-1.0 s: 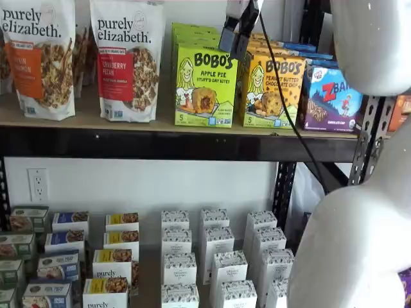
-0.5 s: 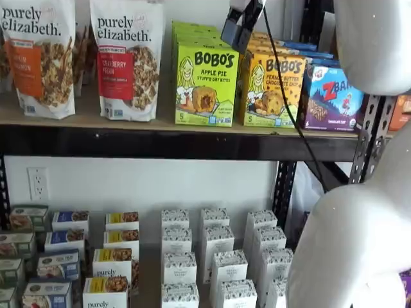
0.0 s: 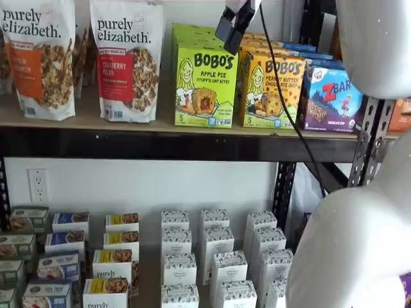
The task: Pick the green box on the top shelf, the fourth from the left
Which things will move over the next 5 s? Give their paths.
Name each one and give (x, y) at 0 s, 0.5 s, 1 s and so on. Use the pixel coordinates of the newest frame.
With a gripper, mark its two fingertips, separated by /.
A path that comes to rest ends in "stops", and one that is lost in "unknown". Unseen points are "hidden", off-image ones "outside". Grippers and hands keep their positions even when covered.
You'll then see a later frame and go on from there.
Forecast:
robot gripper: (231, 52)/(220, 38) (230, 53)/(220, 38) (230, 63)/(221, 46) (229, 71)/(221, 53) (228, 77)/(220, 58) (227, 77)/(220, 60) (226, 78)/(220, 62) (225, 78)/(220, 64) (224, 77)/(221, 66) (224, 76)/(222, 67) (224, 74)/(222, 65)

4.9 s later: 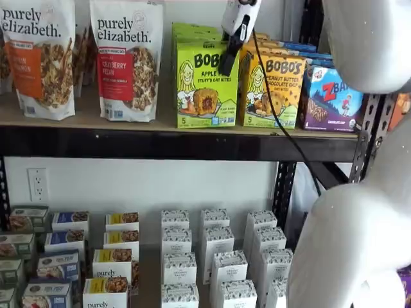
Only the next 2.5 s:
green Bobo's apple pie box: (207, 85) (207, 81) (209, 79) (214, 86) (221, 93) (226, 98)
robot gripper: (224, 74)/(222, 65) (224, 70)/(222, 62) (227, 67)/(224, 58) (233, 73)/(230, 64) (240, 81)/(236, 71) (245, 86)/(241, 76)

